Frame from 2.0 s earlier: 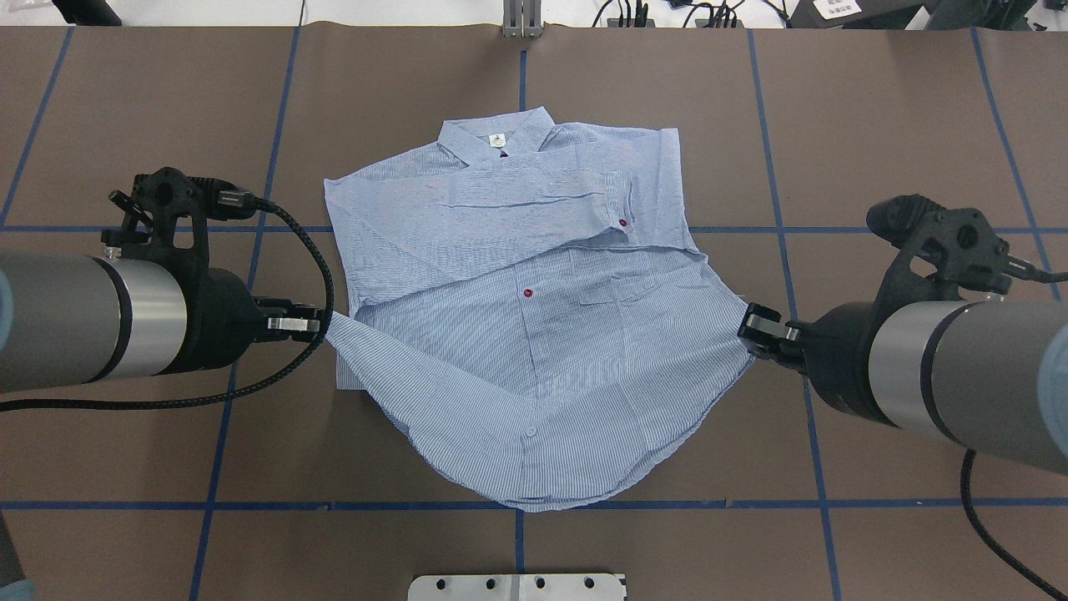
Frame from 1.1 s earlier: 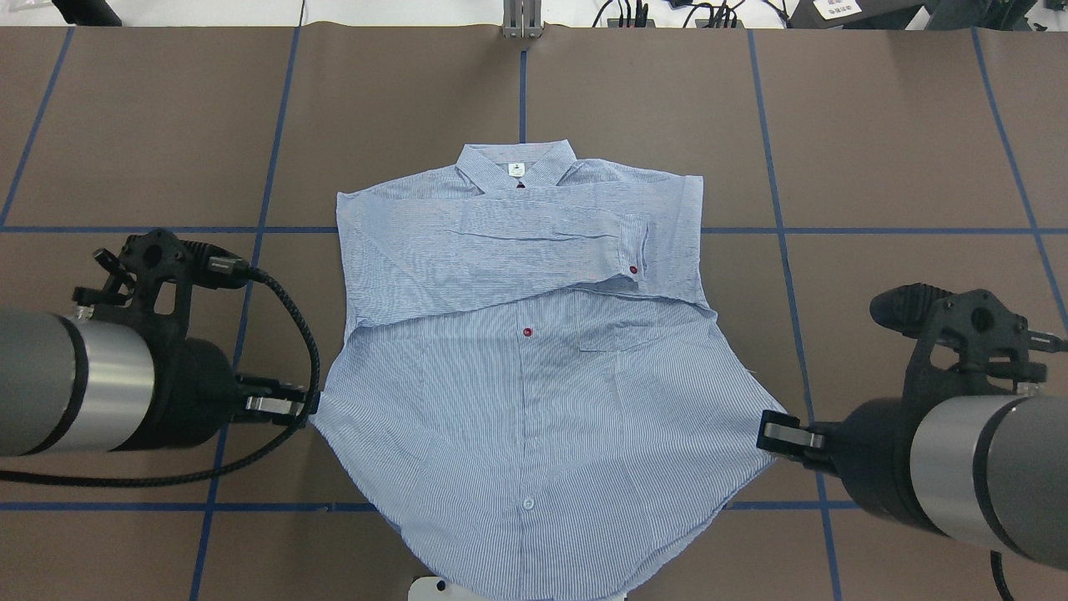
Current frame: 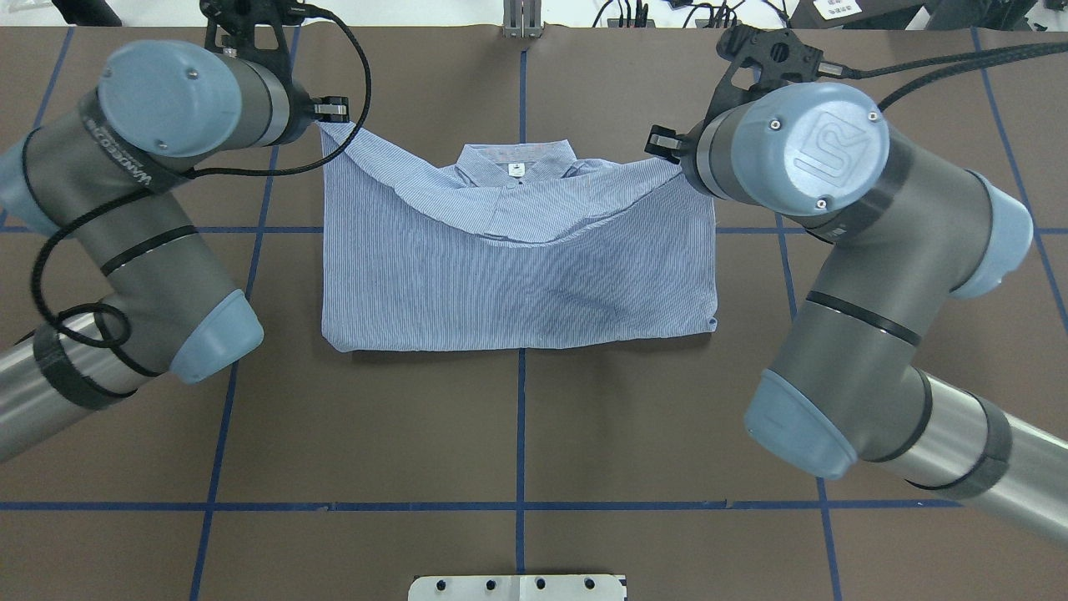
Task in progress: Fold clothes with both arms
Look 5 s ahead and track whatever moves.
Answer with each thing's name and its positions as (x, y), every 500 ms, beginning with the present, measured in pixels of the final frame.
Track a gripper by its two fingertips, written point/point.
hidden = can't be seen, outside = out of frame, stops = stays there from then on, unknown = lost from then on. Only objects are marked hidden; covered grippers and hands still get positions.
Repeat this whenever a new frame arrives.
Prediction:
blue striped shirt: (517, 255) (517, 255) (517, 254) (520, 240) (521, 239) (521, 239) (521, 239) (521, 239) (521, 239) (503, 232) (467, 207)
robot's left gripper: (315, 108)/(316, 108) (337, 123)/(338, 124) (334, 135)/(335, 135) (328, 130)/(346, 135) (311, 152)/(364, 167) (302, 248)/(355, 261) (319, 312)/(369, 324) (335, 326)/(371, 334) (356, 334)/(357, 335) (313, 282)/(315, 282) (292, 125)/(293, 125)
robot's right gripper: (689, 161)/(690, 161) (664, 153)/(665, 154) (684, 144)/(684, 144) (660, 129)/(694, 134) (643, 117)/(705, 126) (669, 136)/(734, 144) (669, 139)/(734, 147) (667, 142)/(732, 149) (665, 145)/(729, 152) (663, 150)/(727, 156) (659, 154)/(724, 161)

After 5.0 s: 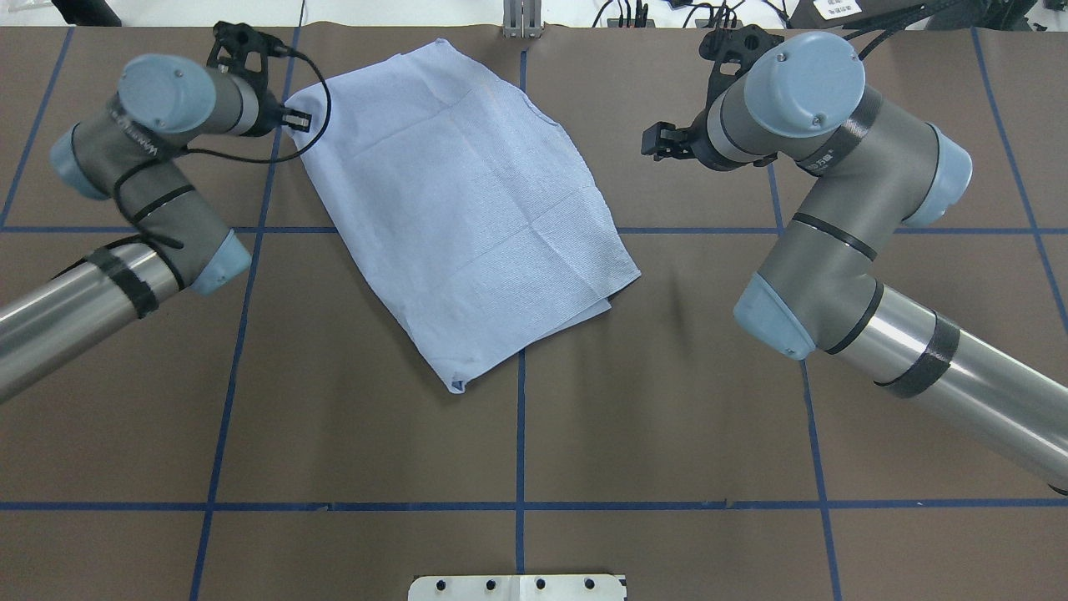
robot's left gripper: (294, 118)/(295, 118) (321, 49)/(331, 52) (262, 43)/(315, 59) (256, 92)/(312, 105) (259, 106)/(315, 118) (258, 106)/(314, 119) (258, 107)/(314, 119) (258, 107)/(313, 120) (260, 112)/(315, 124) (310, 227)/(362, 228) (357, 336)/(402, 314)
robot's right gripper: (659, 154)/(723, 161) (652, 155)/(717, 163) (600, 189)/(660, 214) (556, 257)/(602, 292) (557, 293)/(588, 319) (560, 298)/(590, 323) (557, 299)/(583, 321) (553, 298)/(574, 316) (559, 302)/(560, 303) stops

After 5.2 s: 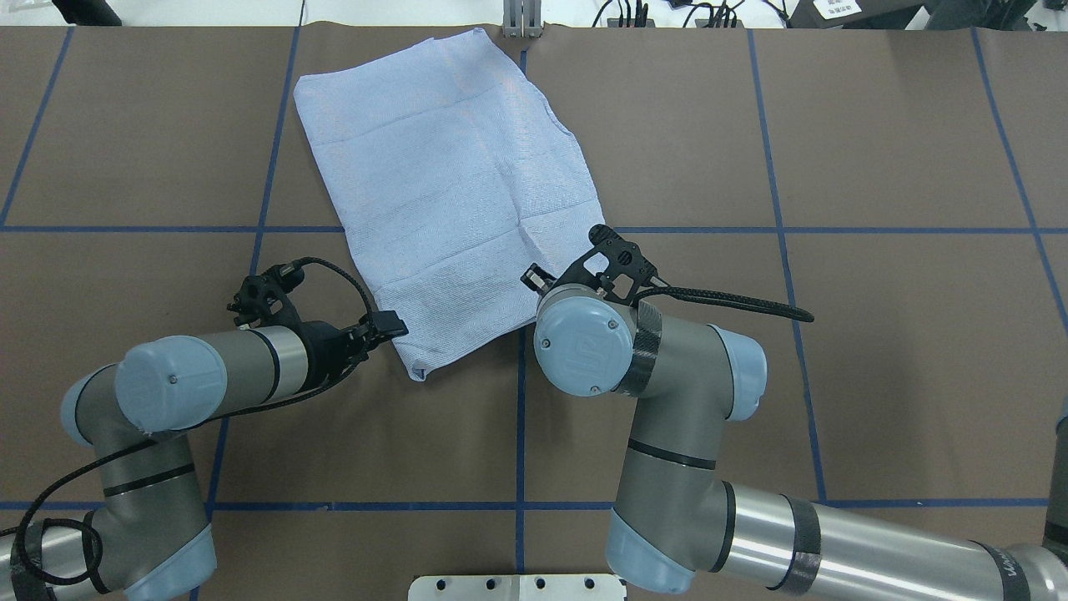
blue striped shirt: (456, 195) (456, 195) (459, 199) (468, 209) (485, 236) (503, 283) (508, 296) (506, 291) (498, 275) (482, 245) (474, 228)
robot's left gripper: (367, 348)/(406, 324) (399, 363)/(428, 342) (411, 369)/(432, 354) (430, 358)/(430, 358) (475, 370)/(475, 370) (470, 406)/(471, 406) (443, 411)/(443, 411) (415, 368)/(415, 368) (388, 258)/(388, 258) (379, 184)/(380, 184) (375, 147)/(375, 147)
robot's right gripper: (563, 295)/(564, 296) (563, 294)/(564, 295) (564, 295)/(565, 296) (577, 314)/(578, 315) (582, 378)/(583, 379) (587, 438)/(588, 439) (608, 398)/(609, 399) (597, 379)/(598, 380) (558, 280)/(559, 281) (531, 191)/(533, 192) (517, 155)/(518, 156)

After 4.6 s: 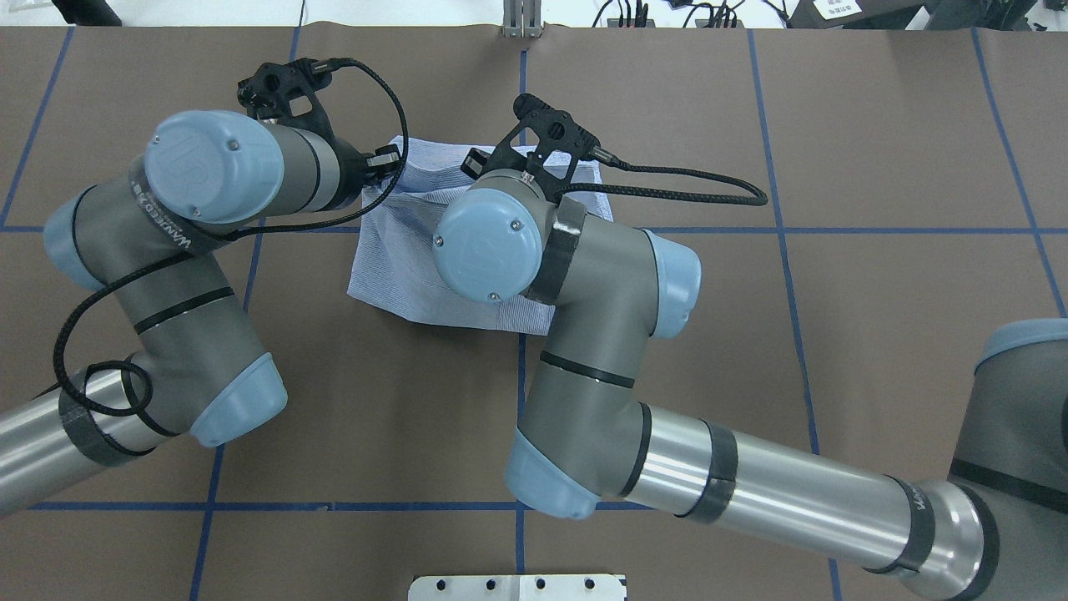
blue striped shirt: (479, 239) (473, 225) (464, 209) stops
robot's left gripper: (378, 175)/(378, 174) (374, 141)/(374, 140) (365, 113)/(375, 113) (335, 97)/(394, 99) (217, 87)/(284, 108) outside outside outside outside outside outside
robot's right gripper: (524, 178)/(525, 179) (518, 156)/(519, 156) (508, 147)/(530, 158) (488, 115)/(548, 144) (646, 98)/(719, 112) (980, 113)/(1060, 99) outside outside outside outside outside

